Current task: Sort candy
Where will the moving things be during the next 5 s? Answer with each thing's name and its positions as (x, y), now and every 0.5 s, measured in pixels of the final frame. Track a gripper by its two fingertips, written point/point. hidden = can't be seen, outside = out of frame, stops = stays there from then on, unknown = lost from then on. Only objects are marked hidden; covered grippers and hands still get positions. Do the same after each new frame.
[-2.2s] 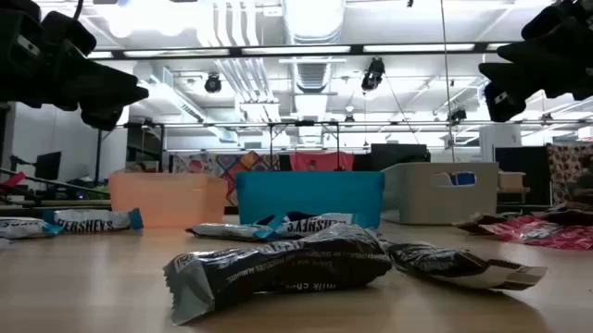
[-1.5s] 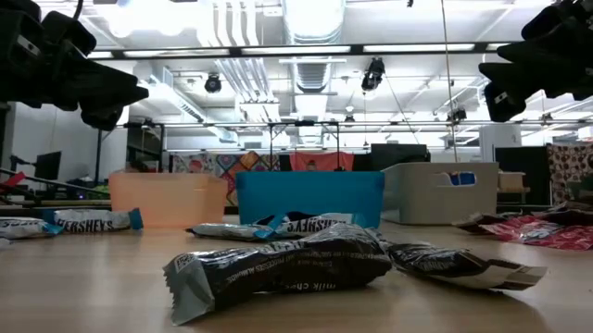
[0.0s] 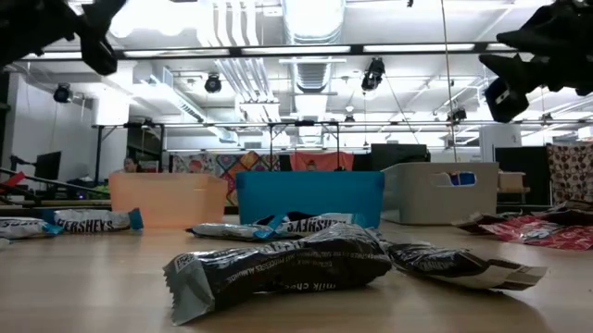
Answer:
brown chocolate bar: (487, 223) (487, 223) (487, 223) (487, 223) (487, 223) (487, 223) (487, 223) (487, 223) (486, 223) (479, 213) (439, 168)
robot's left gripper: outside (150, 23)/(144, 8) (167, 50)/(161, 35) (175, 54)/(170, 40) (175, 53)/(170, 39) (175, 53)/(170, 39) (177, 59)/(173, 46) stops
robot's right gripper: (492, 52)/(480, 69) (468, 71)/(463, 86) (481, 114)/(479, 124) (448, 101)/(447, 108) (540, 144)/(532, 148) (536, 168)/(517, 172) (526, 193)/(507, 193) (495, 208)/(479, 204) (498, 234)/(485, 228) (486, 217)/(484, 216) (449, 168)/(448, 168)

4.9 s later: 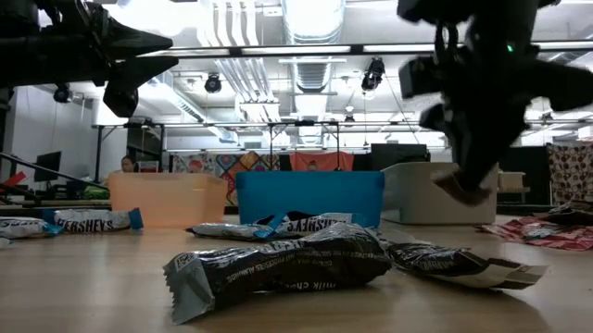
brown chocolate bar: (462, 189) (345, 84) (322, 84) (322, 111) (320, 131) (309, 123) (289, 158) hidden hidden hidden hidden
robot's left gripper: (177, 59)/(173, 46) (177, 59)/(173, 46) (177, 59)/(173, 46) (177, 59)/(173, 45) (177, 59)/(173, 45) (177, 56)/(173, 42) (176, 53)/(172, 39) (177, 56)/(173, 42) (185, 53)/(179, 36) (60, 141)/(49, 137) (77, 176)/(68, 184)
robot's right gripper: (461, 184)/(460, 184) (338, 73)/(338, 74) (299, 93)/(299, 93) (320, 128)/(321, 128) (320, 128)/(321, 129) (305, 117)/(306, 118) (290, 155)/(291, 155) (292, 158)/(302, 161) (324, 106)/(330, 111) (334, 91)/(338, 97) (335, 104)/(340, 109)

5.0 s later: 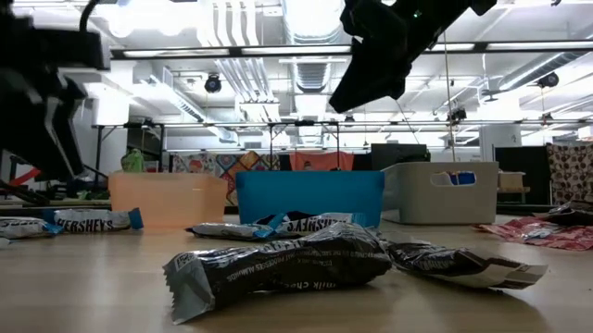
white and blue Hershey's bar: (94, 220) (94, 220) (97, 217) (109, 199) (133, 166) (158, 133) (170, 130) (175, 149) (179, 164) hidden hidden
robot's left gripper: (77, 176)/(68, 184) (80, 213)/(74, 226) (77, 223)/(77, 225) (87, 203)/(86, 204) (109, 110)/(108, 109) (146, 103)/(146, 103) (156, 153)/(156, 153) (167, 155)/(167, 155) (166, 168)/(167, 168) (166, 169)/(168, 172) (201, 122)/(203, 120)
robot's right gripper: (335, 104)/(340, 109) (335, 105)/(340, 110) (333, 103)/(338, 109) (334, 104)/(338, 109) (335, 105)/(340, 110) (354, 122)/(357, 125) (361, 127)/(364, 130) (361, 127)/(364, 130) (361, 127)/(364, 129) (361, 127)/(364, 129) (406, 107)/(405, 115)

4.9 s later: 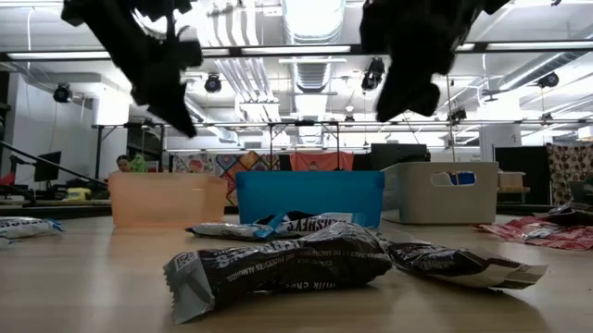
brown chocolate bar: (569, 216) (569, 216) (569, 216) (572, 218) (574, 219) (534, 199) (439, 163) (344, 127) (314, 151) hidden hidden
robot's left gripper: (194, 133)/(196, 132) (212, 101)/(212, 98) (212, 101)/(212, 98) (212, 101)/(212, 99) (211, 102)/(212, 99) (211, 102)/(212, 99) (213, 88)/(214, 83) (198, 76)/(197, 68) (190, 73)/(189, 64) (185, 72)/(182, 63) (184, 73)/(182, 64)
robot's right gripper: (385, 109)/(385, 116) (590, 135)/(584, 140) outside outside/(580, 200) outside/(589, 231) (579, 190)/(577, 190) (414, 101)/(413, 102) (327, 117)/(327, 118) (312, 154)/(313, 154) (325, 192)/(326, 191) (320, 191)/(324, 189)

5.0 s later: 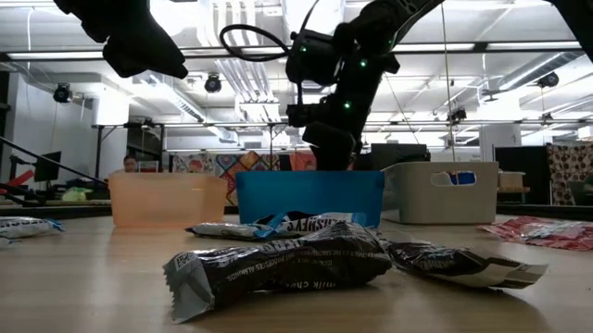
white and blue Hershey's bar: (17, 228) (17, 228) (17, 228) (17, 228) (17, 228) (17, 228) (25, 218) (64, 173) (104, 127) (142, 100) (173, 146)
robot's left gripper: (184, 73)/(182, 64) (178, 77)/(176, 68) (108, 91)/(104, 77) (45, 125)/(44, 116) (29, 172)/(29, 169) (24, 215)/(26, 221) (23, 232)/(23, 240) (25, 233)/(24, 237) (63, 151)/(59, 148) (171, 96)/(170, 95) (187, 146)/(185, 147)
robot's right gripper: (320, 191)/(324, 189) (317, 156)/(322, 156) (329, 84)/(330, 90) (369, 47)/(366, 59) (394, 56)/(391, 70) (397, 61)/(394, 75) (390, 52)/(388, 67) stops

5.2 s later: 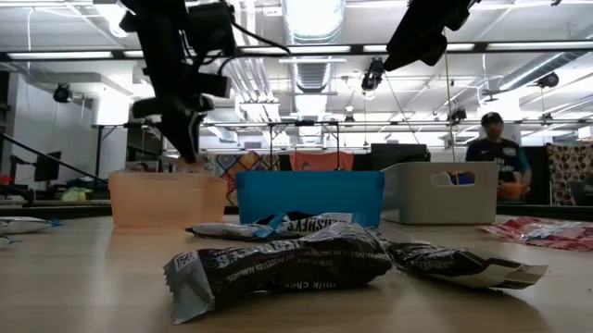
red candy packet: (547, 232) (547, 232) (547, 232) (547, 232) (547, 232) (547, 232) (541, 231) (526, 230) (527, 231) (542, 232) (548, 233)
robot's left gripper: (194, 161)/(192, 162) (196, 175)/(194, 176) (197, 173)/(193, 177) (200, 149)/(198, 147) (221, 75)/(217, 64) (220, 89)/(217, 81) (221, 114)/(218, 110) (223, 124)/(220, 121) stops
robot's right gripper: (390, 52)/(388, 67) (391, 52)/(388, 68) (392, 53)/(390, 68) (435, 70)/(436, 89) (511, 119)/(520, 133) (576, 190)/(588, 194) (570, 231)/(580, 230) (537, 234)/(540, 233) (512, 194)/(512, 194) (488, 140)/(488, 140) (504, 171)/(495, 172)

